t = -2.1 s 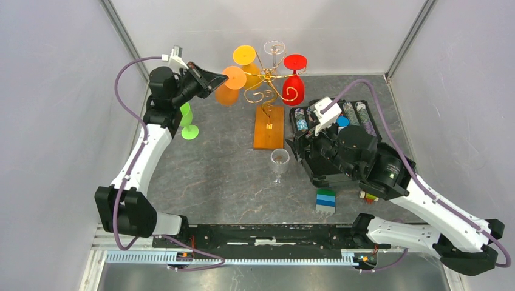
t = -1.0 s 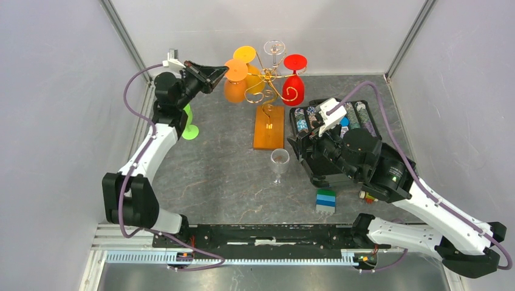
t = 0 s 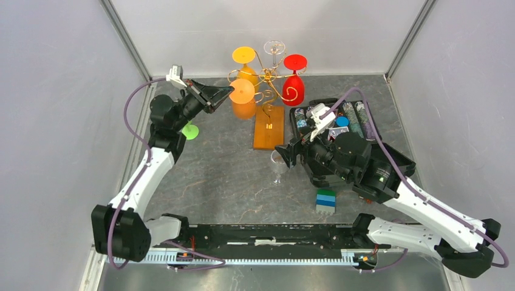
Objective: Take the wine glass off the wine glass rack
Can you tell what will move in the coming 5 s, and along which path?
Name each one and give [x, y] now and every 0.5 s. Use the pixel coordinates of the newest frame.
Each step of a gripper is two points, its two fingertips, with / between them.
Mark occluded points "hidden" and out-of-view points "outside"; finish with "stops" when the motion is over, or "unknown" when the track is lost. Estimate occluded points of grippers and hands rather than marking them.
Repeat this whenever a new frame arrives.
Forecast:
orange wine glass: [243, 99] [233, 107] [231, 116] [228, 117] [229, 119] [233, 118] [252, 111] [250, 141] [253, 160] [253, 166] [253, 167]
robot's left gripper: [233, 87]/[233, 87] [210, 95]/[210, 95] [197, 106]/[197, 106] [189, 109]/[189, 109] [186, 110]/[186, 110] [189, 114]/[168, 106] [158, 117]/[167, 112] [156, 120]/[174, 112] stops
robot's right gripper: [276, 145]/[296, 129] [264, 150]/[279, 139] [254, 137]/[262, 131] [249, 135]/[250, 126] [248, 128]/[247, 128] [246, 125]/[246, 125] [257, 118]/[257, 118] [244, 155]/[244, 155] [252, 166]/[252, 166] [253, 172]/[253, 171] [248, 173]/[251, 167]

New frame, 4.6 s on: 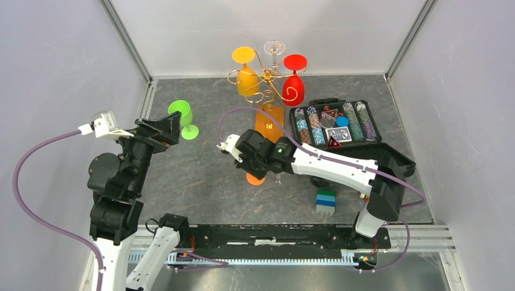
red wine glass: [294, 82] [294, 82] [294, 82] [295, 83] [295, 83] [296, 83] [298, 82] [299, 80] [296, 74] [298, 73] [300, 80]
robot's left gripper: [158, 119]/[178, 111] [158, 119]/[178, 111] [161, 119]/[181, 112] [163, 119]/[183, 112] [167, 118]/[186, 111] stops
robot's right gripper: [252, 173]/[253, 170] [245, 171]/[249, 164] [251, 151]/[262, 131] [289, 87]/[313, 77] [306, 61]/[319, 65] [302, 58]/[307, 59] [300, 54]/[302, 56] [298, 59]/[301, 62] [301, 59]/[301, 59] [309, 55]/[309, 55] [311, 67]/[311, 67]

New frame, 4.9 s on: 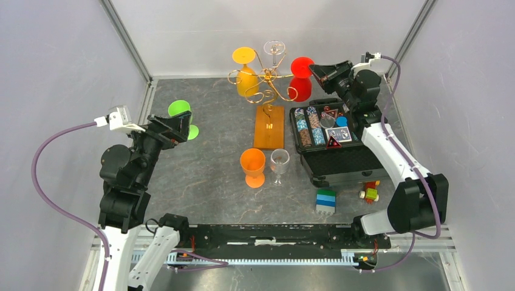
red wine glass: [301, 80] [292, 78] [289, 69] [299, 57] [318, 59] [325, 74] [310, 86] [309, 88] [307, 90] [300, 93] [291, 97]
robot's left gripper: [169, 117]/[188, 111] [169, 117]/[188, 111] [169, 117]/[188, 111] [169, 117]/[189, 110] [176, 112]/[195, 107] [207, 98]/[218, 96] [246, 99]/[250, 94] [255, 90]/[257, 85] [261, 87]/[260, 80] [268, 83]/[265, 79] [273, 92]/[270, 92]
robot's right gripper: [311, 66]/[311, 66] [307, 64]/[307, 64] [299, 54]/[299, 54] [301, 40]/[301, 40] [330, 44]/[330, 44] [333, 73]/[333, 73] [329, 88]/[329, 88] [336, 94]/[336, 94] [338, 97]/[338, 97] [333, 96]/[333, 96] [325, 97]/[325, 97]

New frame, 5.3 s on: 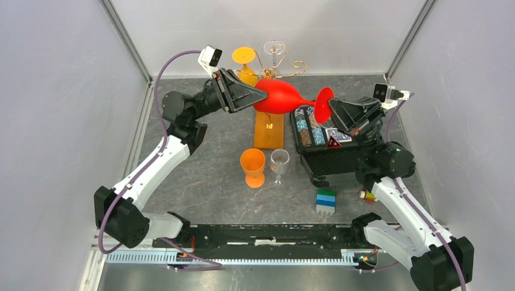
red wine glass: [288, 98] [285, 99] [284, 102] [274, 94] [182, 96] [200, 141] [218, 163] [222, 165] stops
robot's left gripper: [270, 94]/[268, 94] [266, 96]/[265, 96] [266, 101]/[266, 101] [261, 99]/[261, 99] [188, 102]/[188, 102] [212, 142]/[212, 142] [228, 162]/[228, 162] [230, 163]/[235, 164] [223, 149]/[240, 153] [209, 92]/[233, 92] [221, 66]/[235, 59]
robot's right gripper: [327, 98]/[327, 98] [325, 99]/[325, 99] [324, 99]/[324, 99] [318, 102]/[308, 106] [316, 109]/[317, 111] [327, 113]/[339, 117] [325, 118]/[340, 122] [325, 119]/[340, 123] stops

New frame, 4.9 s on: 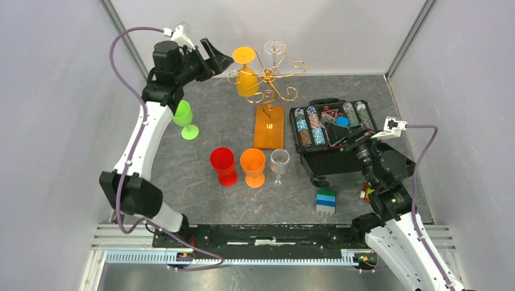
yellow wine glass: [246, 72] [246, 72] [243, 70] [243, 73] [248, 71] [244, 66] [248, 57] [252, 57] [237, 63] [220, 68] [221, 68]
robot's left gripper: [216, 67]/[232, 60] [236, 64]/[242, 58] [238, 54]/[238, 53] [238, 53]/[239, 50] [239, 57]/[240, 56] [240, 53]/[240, 53] [240, 42]/[240, 42] [245, 44]/[245, 44] [241, 54]/[241, 54] [215, 61]/[215, 61] [205, 69]/[205, 69]
robot's right gripper: [325, 122]/[340, 126] [325, 122]/[339, 126] [325, 123]/[340, 127] [325, 123]/[339, 127] [325, 123]/[339, 127] [325, 124]/[339, 128] [325, 124]/[339, 128] [324, 124]/[338, 128] [321, 125]/[335, 127] [316, 125]/[328, 125] [290, 125]/[299, 120]

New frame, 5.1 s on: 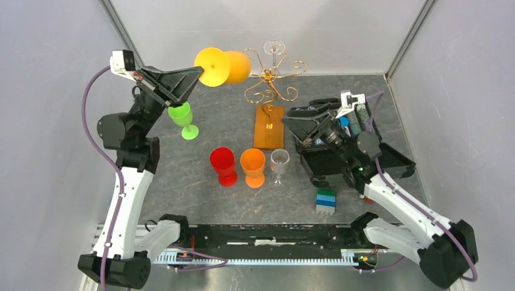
yellow wine glass: [223, 67] [223, 64] [223, 68] [221, 73] [219, 69] [194, 96] [192, 146] [193, 169] hidden hidden [194, 173]
robot's left gripper: [201, 66]/[201, 66] [177, 68]/[177, 68] [173, 73]/[173, 73] [170, 73]/[166, 74] [196, 88]/[177, 96] [141, 117]/[158, 114] [110, 132]/[131, 121] [105, 134]/[125, 121] stops
robot's right gripper: [282, 118]/[288, 111] [267, 87]/[260, 74] [258, 84]/[245, 68] [249, 82]/[249, 82] [243, 80]/[243, 80] [199, 101]/[199, 101] [191, 163]/[191, 163] [193, 177]/[193, 177] [194, 183]/[194, 183] [193, 184]/[194, 180] [189, 178]/[191, 172]

